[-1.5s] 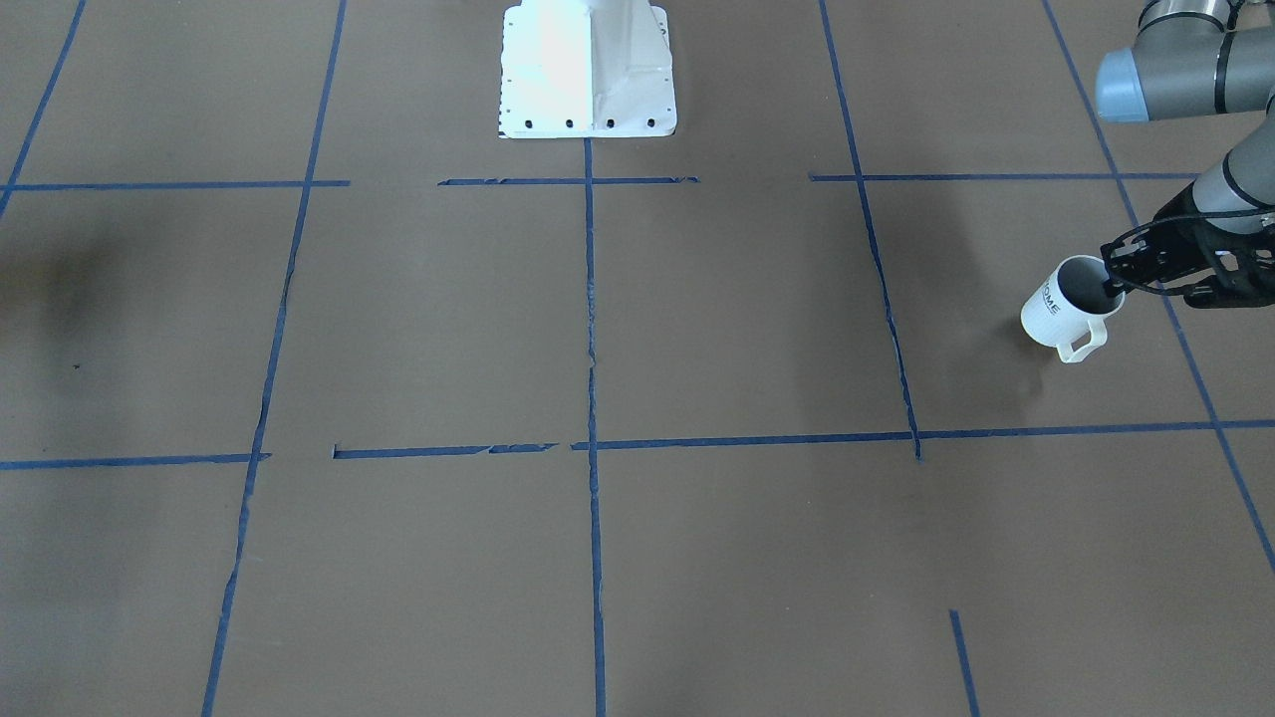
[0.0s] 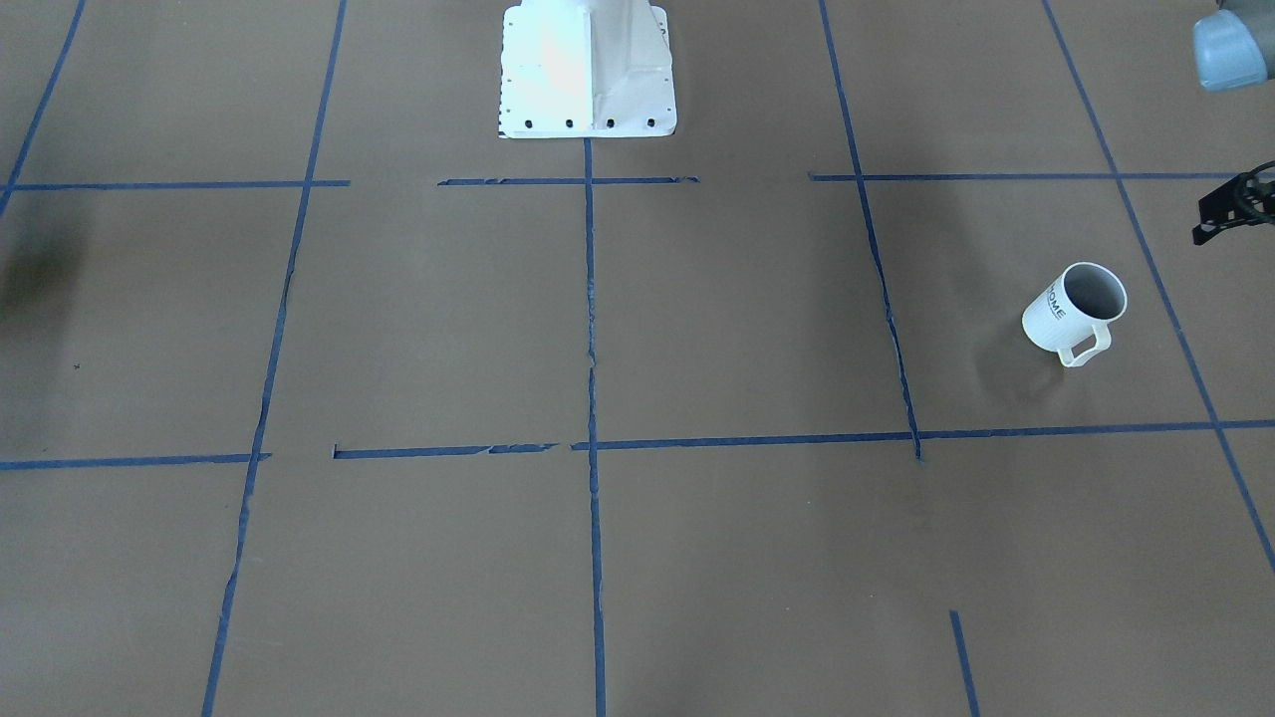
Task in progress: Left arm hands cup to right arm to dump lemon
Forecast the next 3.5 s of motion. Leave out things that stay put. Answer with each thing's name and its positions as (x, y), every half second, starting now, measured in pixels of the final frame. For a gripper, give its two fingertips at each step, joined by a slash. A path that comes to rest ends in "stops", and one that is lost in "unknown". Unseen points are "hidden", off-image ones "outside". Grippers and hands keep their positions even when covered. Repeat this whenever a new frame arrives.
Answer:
robot's left gripper: outside/(1197, 240) outside outside stops

